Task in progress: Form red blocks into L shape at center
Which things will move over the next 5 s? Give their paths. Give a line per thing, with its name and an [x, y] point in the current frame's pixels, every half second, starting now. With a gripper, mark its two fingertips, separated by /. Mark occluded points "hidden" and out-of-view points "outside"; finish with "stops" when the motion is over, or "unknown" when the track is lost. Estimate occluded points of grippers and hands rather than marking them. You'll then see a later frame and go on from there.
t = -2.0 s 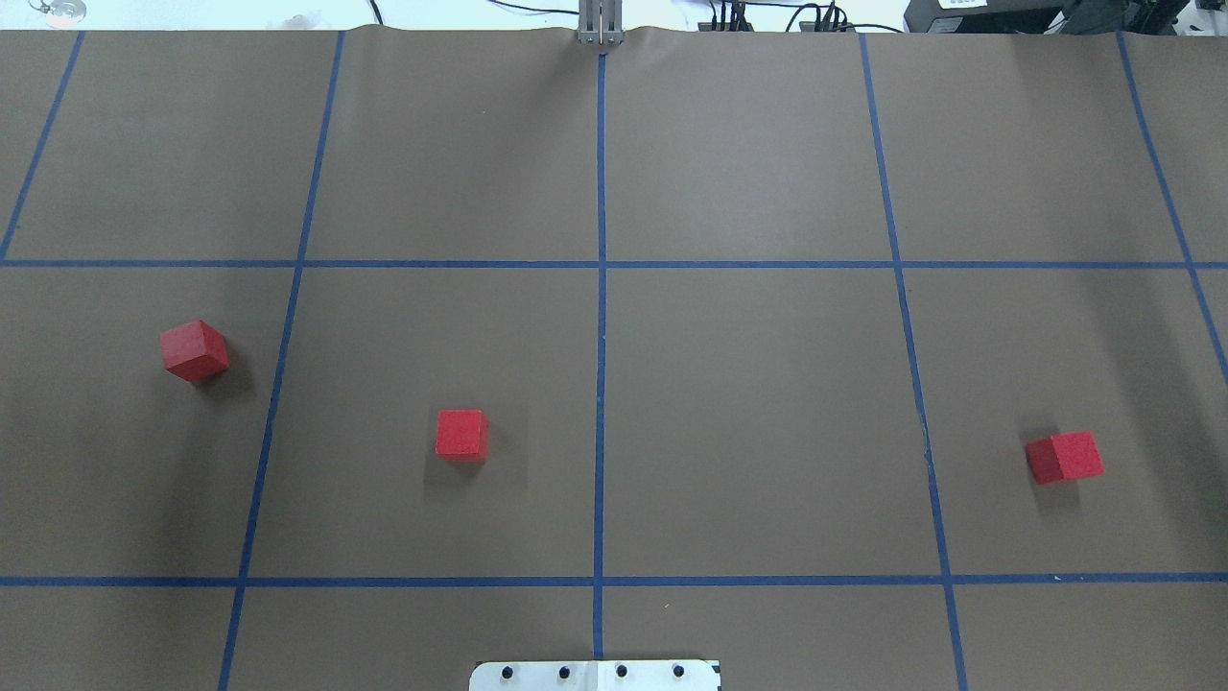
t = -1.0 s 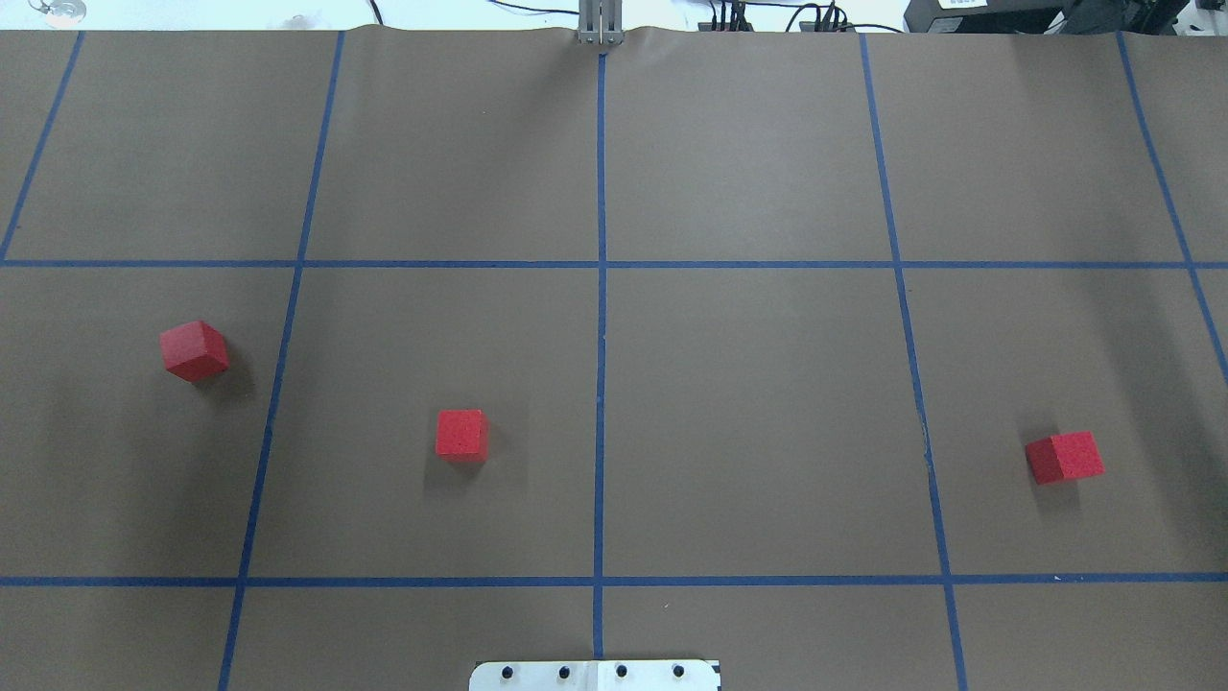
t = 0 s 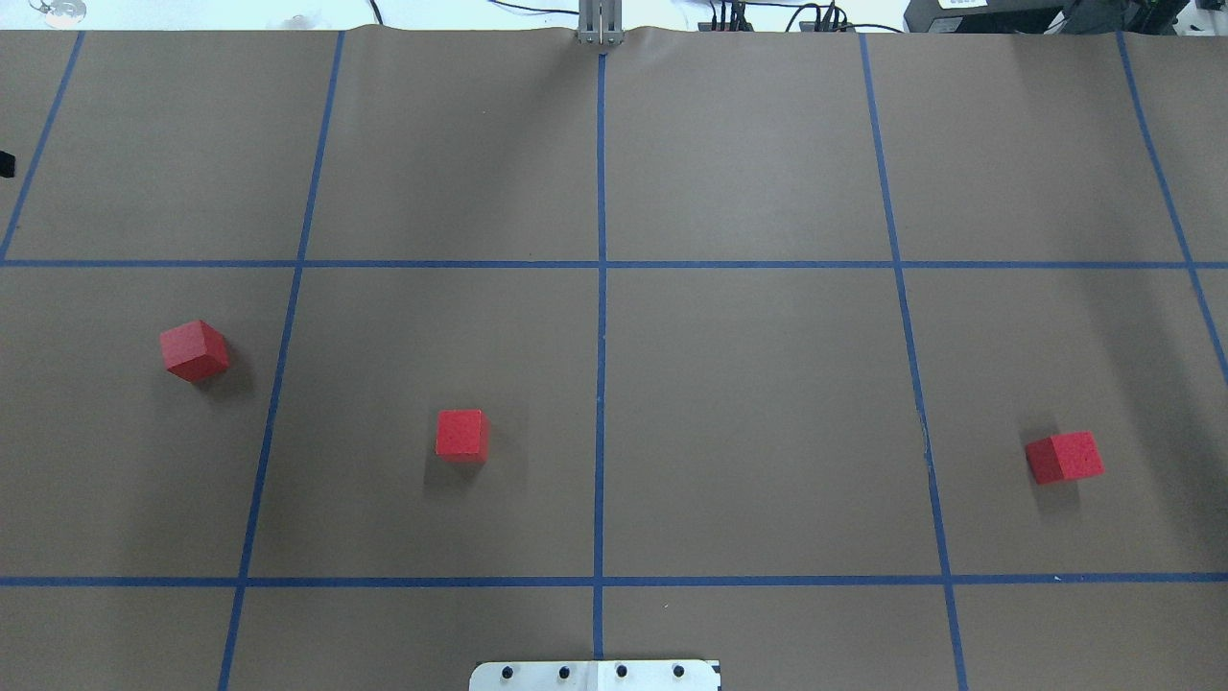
red cube: [460, 434] [460, 434] [460, 434] [460, 434] [460, 434] [460, 434] [468, 435] [480, 402] [527, 345] [573, 301] [600, 286]
robot's left gripper: [15, 209]/[95, 200] [282, 333]/[362, 323] [409, 398]/[488, 391] [426, 408]/[502, 402] [425, 417]/[500, 412] [432, 432]/[506, 428] [442, 434]/[507, 430] [460, 409]/[502, 406] [507, 345]/[550, 340] [557, 294]/[598, 290] [580, 288]/[619, 284]

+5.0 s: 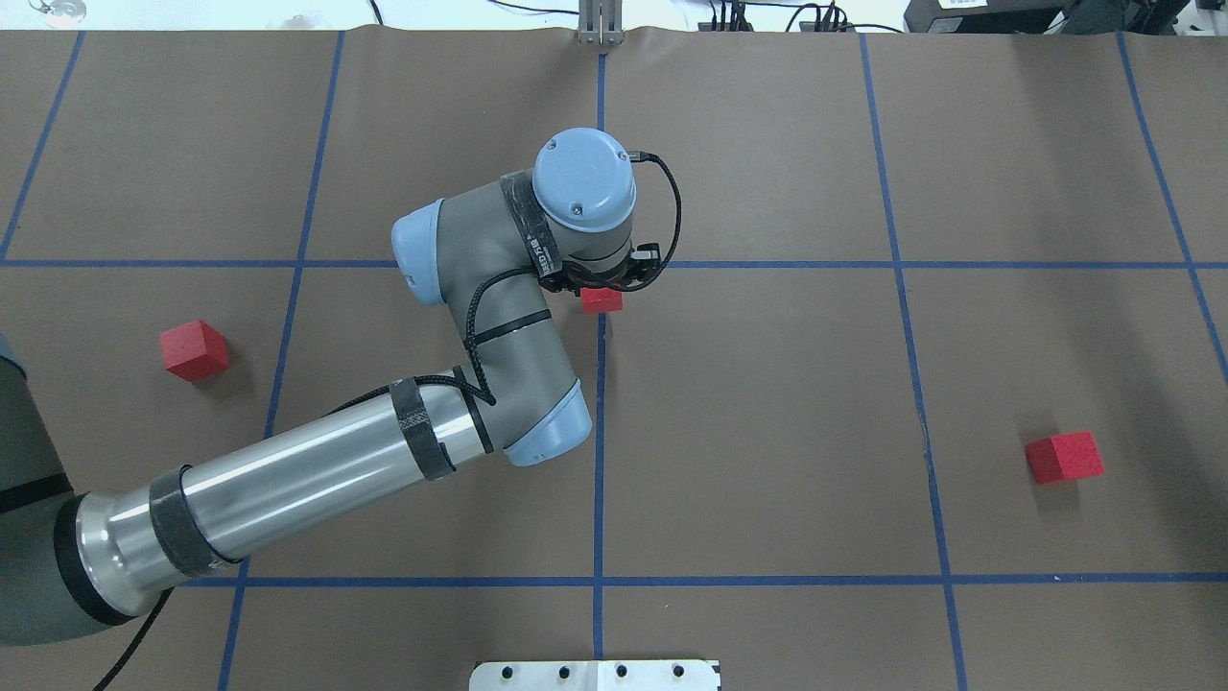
robot's left gripper: [581, 288]/[620, 283] [576, 288]/[615, 286] [576, 291]/[615, 290] [569, 293]/[625, 291] [556, 248]/[628, 241] [439, 149]/[520, 140] [327, 124]/[411, 120] [301, 124]/[384, 120] stops
robot's right gripper: outside outside outside outside [1210, 195]/outside [1120, 211]/[1189, 204] [1038, 274]/[1107, 272] [1055, 360]/[1123, 356] [1031, 403]/[1102, 398] [1030, 434]/[1100, 428] [1027, 459]/[1095, 451]

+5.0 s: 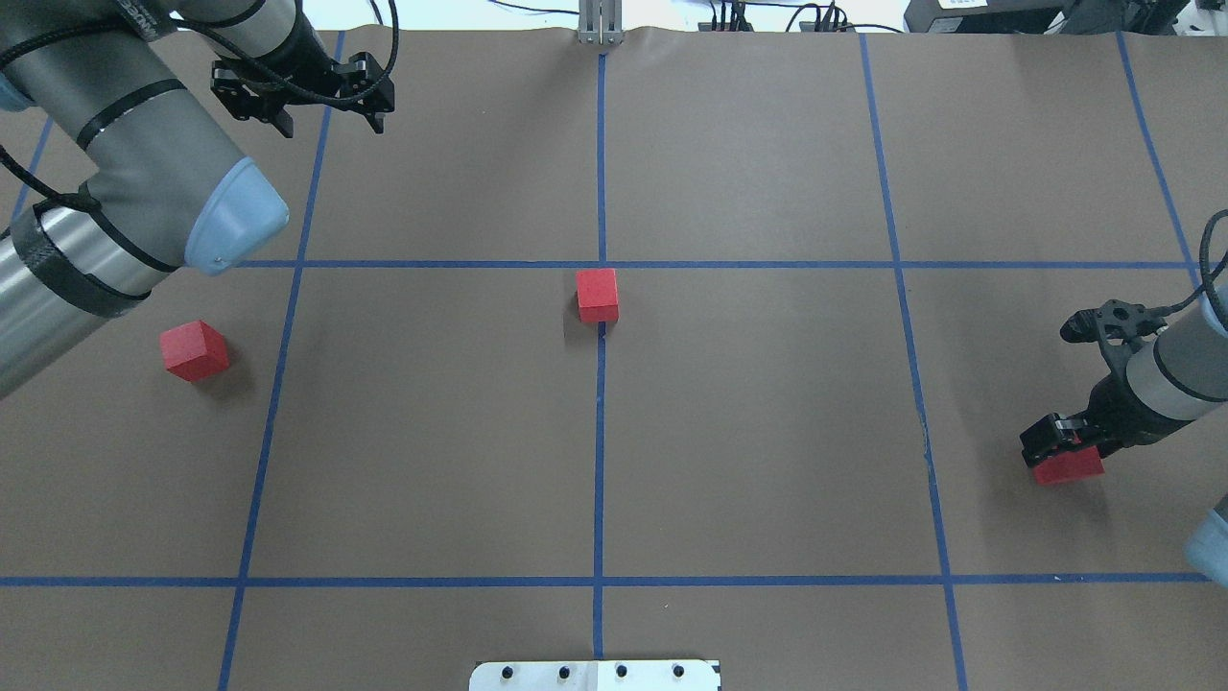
red cube: [1063, 457] [1070, 448] [1036, 409] [906, 333] [751, 317] [618, 349] hidden hidden hidden [601, 322] [602, 322]
robot's left gripper: [295, 130]/[377, 127] [293, 134]/[376, 130] [283, 140]/[364, 138] [253, 145]/[332, 146] [246, 152]/[324, 154] [247, 159]/[320, 160] stops
robot's right gripper: [1027, 460]/[1095, 452] [1046, 468]/[1089, 463] [1042, 432]/[1084, 431] [872, 324]/[914, 323] [697, 322]/[740, 316] [587, 359]/[631, 355] [561, 362]/[605, 360] [575, 346]/[617, 344] [578, 337]/[619, 335] [581, 329]/[621, 327] [586, 326]/[626, 324]

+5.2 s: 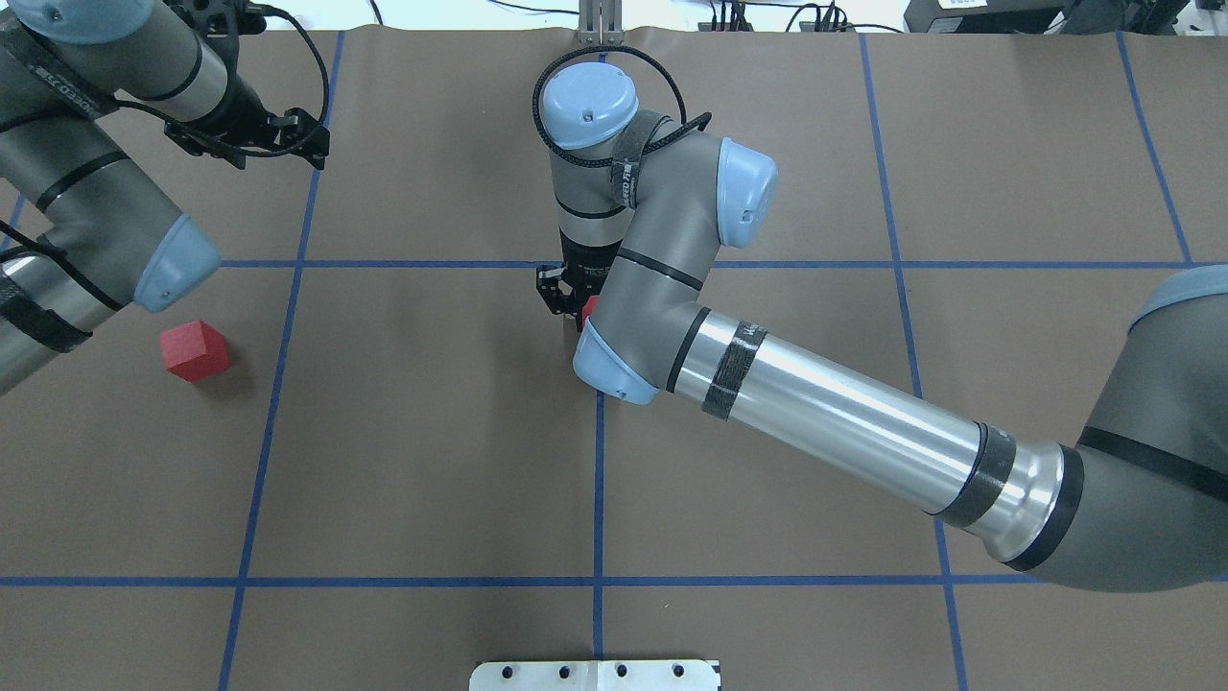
robot's left gripper: [247, 162]/[320, 164] [247, 162]/[320, 163] [247, 162]/[319, 163] [246, 162]/[318, 164] [246, 162]/[318, 164] [244, 162]/[317, 163] [171, 214]/[248, 212] [118, 256]/[199, 247] [125, 262]/[206, 249] [128, 262]/[208, 249] [108, 282]/[189, 263]
robot's right gripper: [585, 326]/[626, 323] [583, 327]/[623, 324] [582, 326]/[622, 324] [582, 325]/[623, 323] [567, 321]/[630, 318] [561, 297]/[633, 295] [630, 215]/[707, 220] [790, 142]/[867, 145] [855, 119]/[932, 119] [858, 115]/[936, 116] [880, 111]/[957, 114]

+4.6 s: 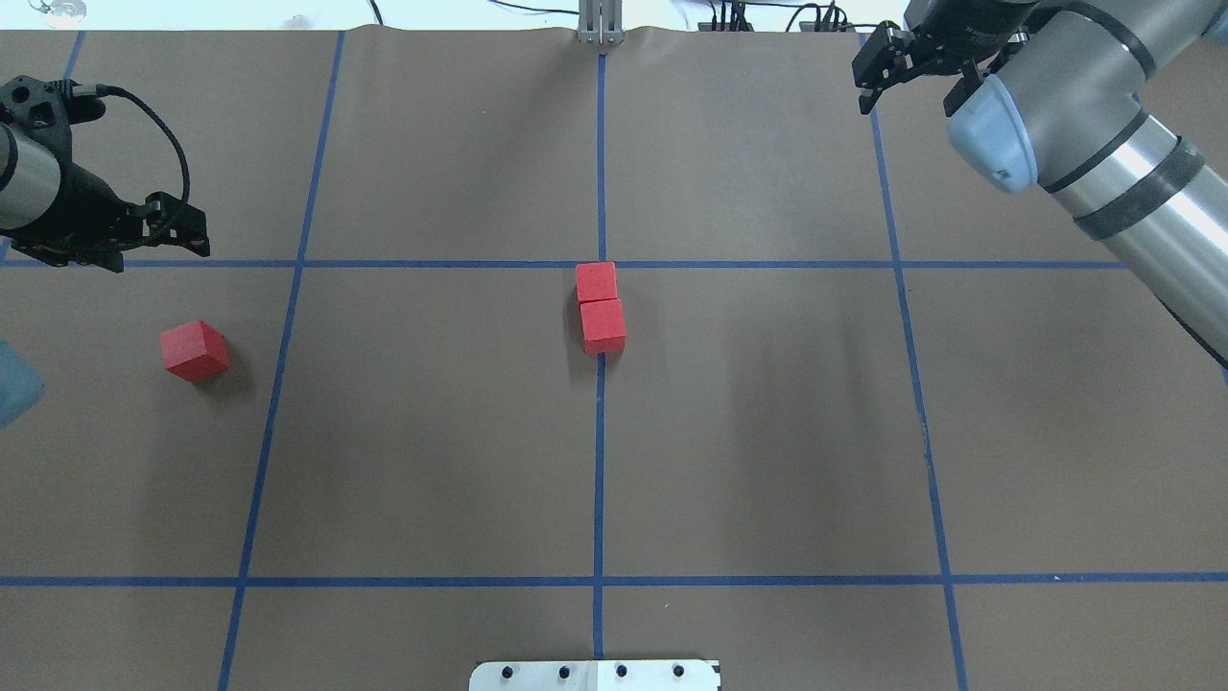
red cube: [194, 351] [194, 351] [194, 351] [194, 351] [194, 351] [194, 351] [194, 351] [194, 351] [194, 351] [194, 351] [176, 330]
robot's left gripper: [126, 263]/[206, 250] [104, 288]/[185, 268] [116, 313]/[196, 296] [140, 323]/[217, 308] [150, 332]/[225, 318] [158, 330]/[232, 317] [163, 343]/[236, 330] [163, 356]/[234, 341] [158, 352]/[228, 336] [159, 348]/[223, 334] [165, 342]/[208, 333]
robot's right gripper: [862, 112]/[940, 114] [881, 112]/[959, 114] [882, 113]/[960, 115] [882, 112]/[960, 114] [882, 113]/[959, 115] [882, 113]/[960, 116] [885, 115]/[962, 118] [884, 116]/[962, 119] [883, 119]/[961, 121] [884, 121]/[962, 123] [890, 129]/[968, 131]

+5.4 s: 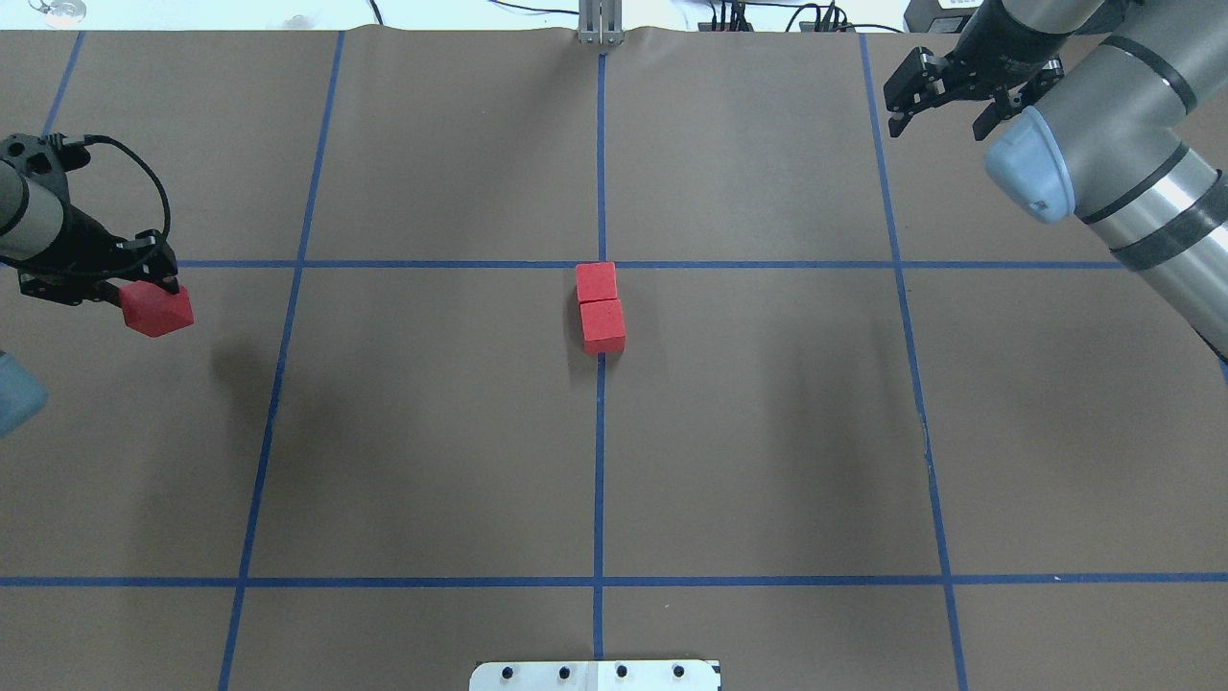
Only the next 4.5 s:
red cube: [155, 307] [204, 257] [275, 227] [394, 241] [513, 255] [531, 260] [537, 262] [544, 264] [550, 269] [554, 272]
robot's left gripper: [134, 307]/[178, 295] [133, 261]/[177, 246] [241, 225]/[282, 200] [405, 275]/[434, 242] [513, 273]/[527, 238] [518, 276]/[524, 240] [527, 278]/[528, 242] [535, 285]/[531, 248] [540, 289]/[536, 253] [545, 293]/[541, 256]
robot's right gripper: [894, 133]/[972, 135] [897, 136]/[975, 139] [906, 145]/[984, 148] [913, 147]/[991, 150] [924, 142]/[1002, 145] [929, 141]/[1007, 143] [934, 137]/[1013, 140] stops

